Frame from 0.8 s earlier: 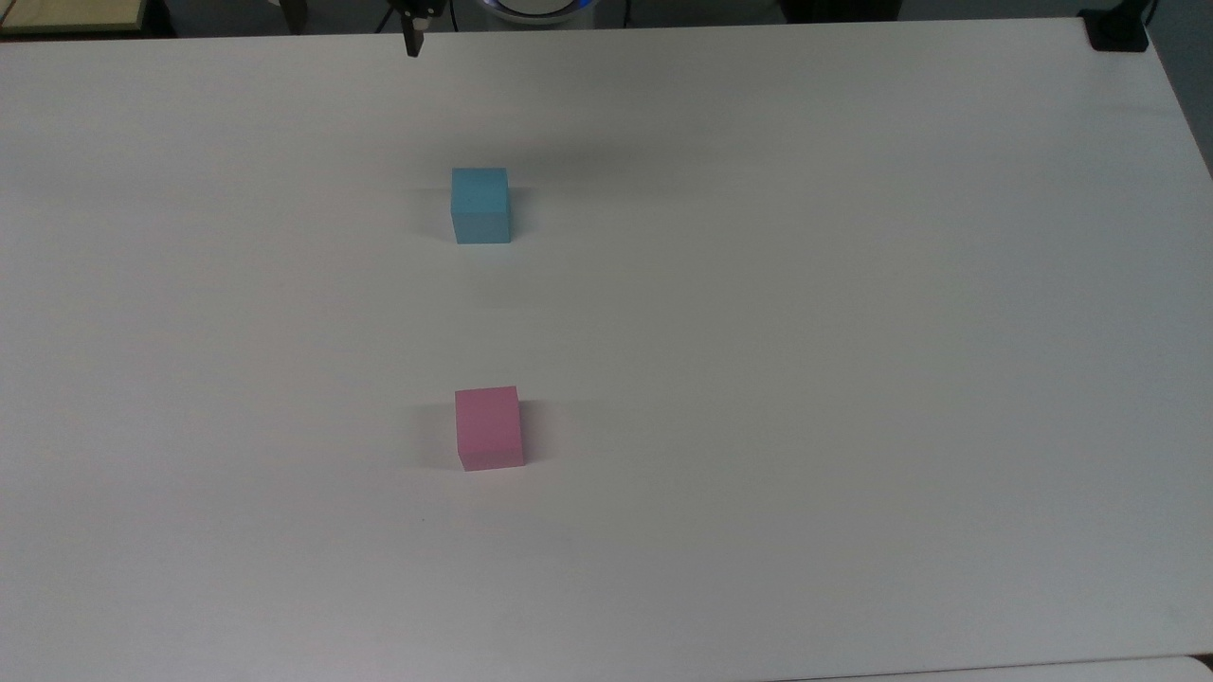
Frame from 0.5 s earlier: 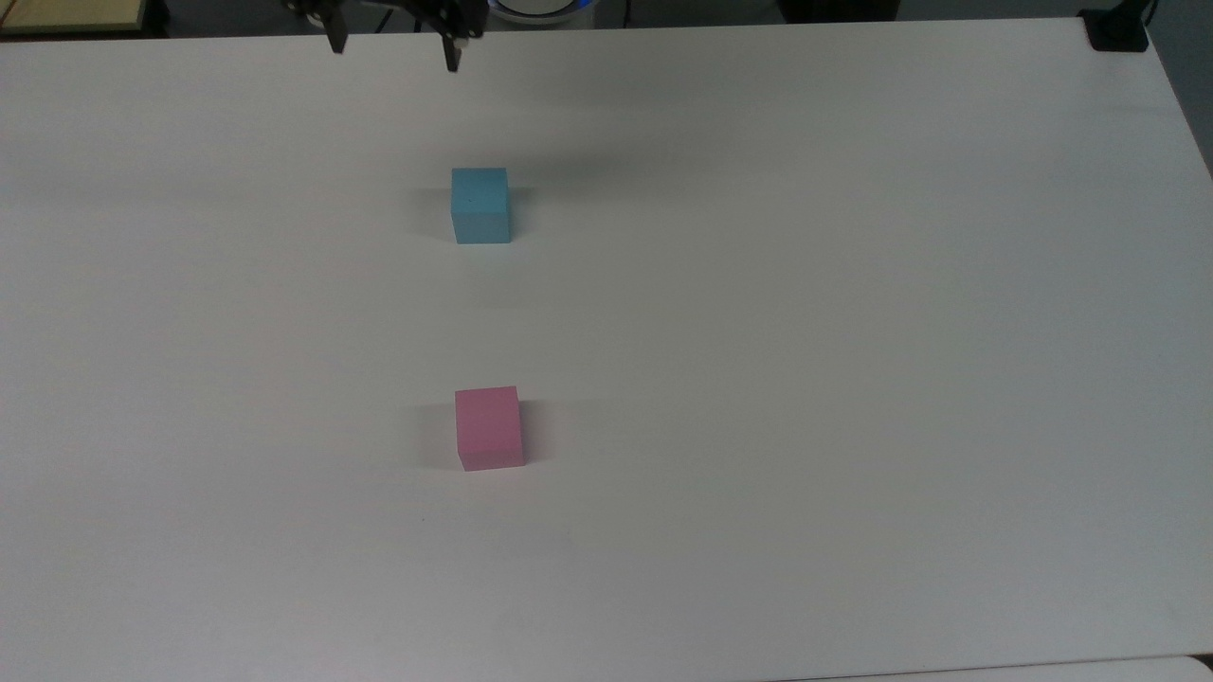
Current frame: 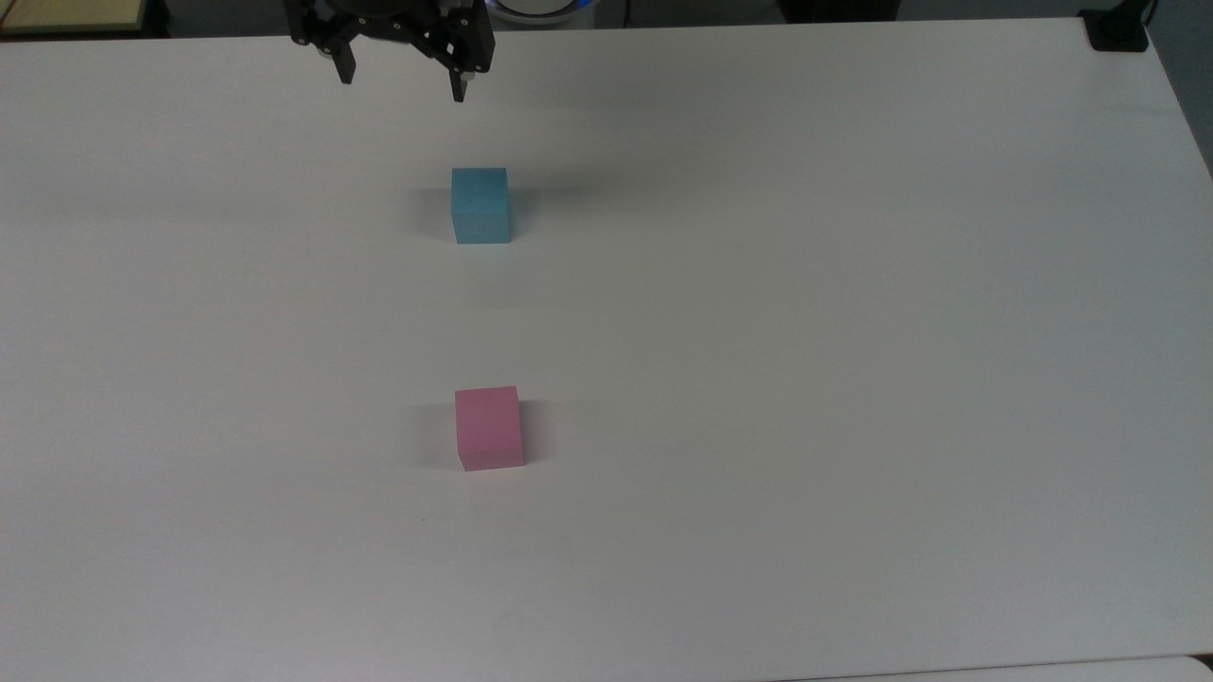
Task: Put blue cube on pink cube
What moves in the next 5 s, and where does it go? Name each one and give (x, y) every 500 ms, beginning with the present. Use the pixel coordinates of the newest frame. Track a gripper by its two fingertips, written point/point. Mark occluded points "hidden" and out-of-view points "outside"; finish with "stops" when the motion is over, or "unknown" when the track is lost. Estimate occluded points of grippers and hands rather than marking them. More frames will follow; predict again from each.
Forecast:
blue cube: (481, 205) (481, 205) (481, 205) (481, 205) (481, 205) (481, 205) (481, 205) (484, 206) (464, 160) (452, 115) (463, 86)
gripper: (354, 78)/(455, 94) (369, 71)/(470, 84) (397, 104)/(496, 113) (433, 142)/(524, 146) (452, 164)/(535, 165) (454, 184)/(534, 186) (454, 200)/(531, 201) (465, 207)/(513, 207) (440, 158)/(494, 158) (427, 112)/(485, 111) (435, 59)/(497, 56)

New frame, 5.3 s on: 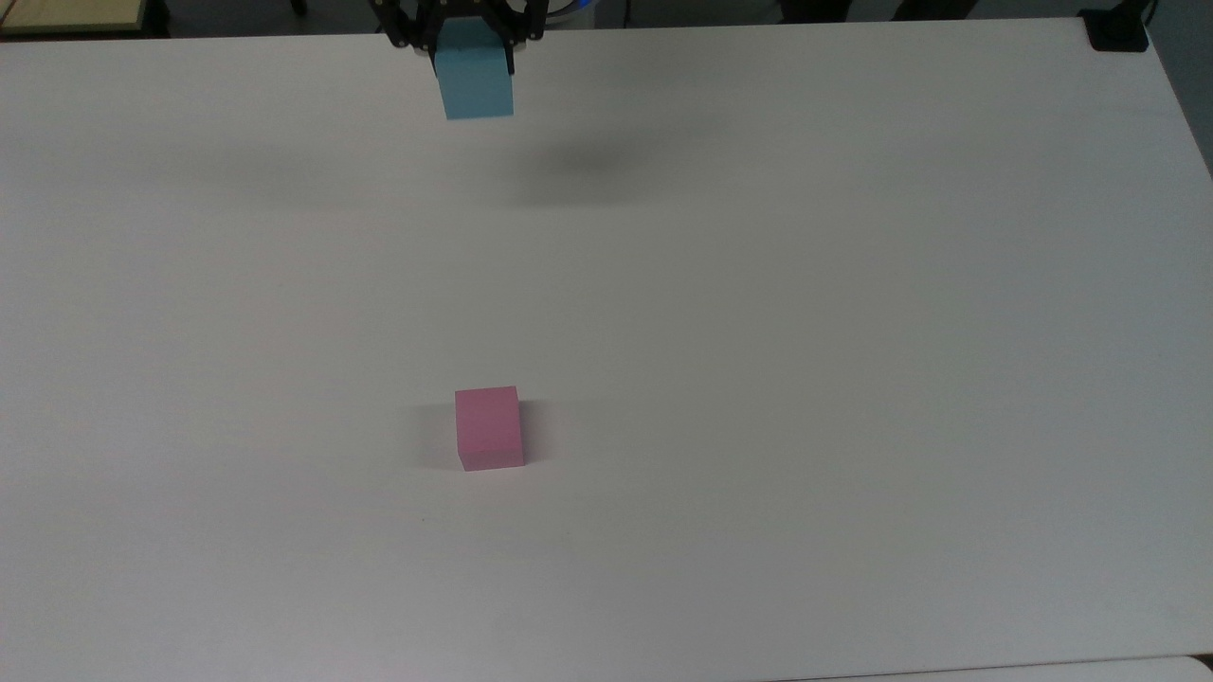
blue cube: (472, 70) (484, 227) (496, 342) (499, 385) (500, 409) (482, 407) (461, 397) (463, 396) stops
gripper: (444, 75)/(505, 71) (464, 240)/(525, 243) (468, 329)/(530, 338) (476, 377)/(534, 388) (478, 396)/(536, 408) (459, 395)/(517, 408) (434, 383)/(492, 395) (438, 383)/(500, 395) (428, 377)/(518, 395) (427, 350)/(518, 370) (431, 135)/(535, 152)

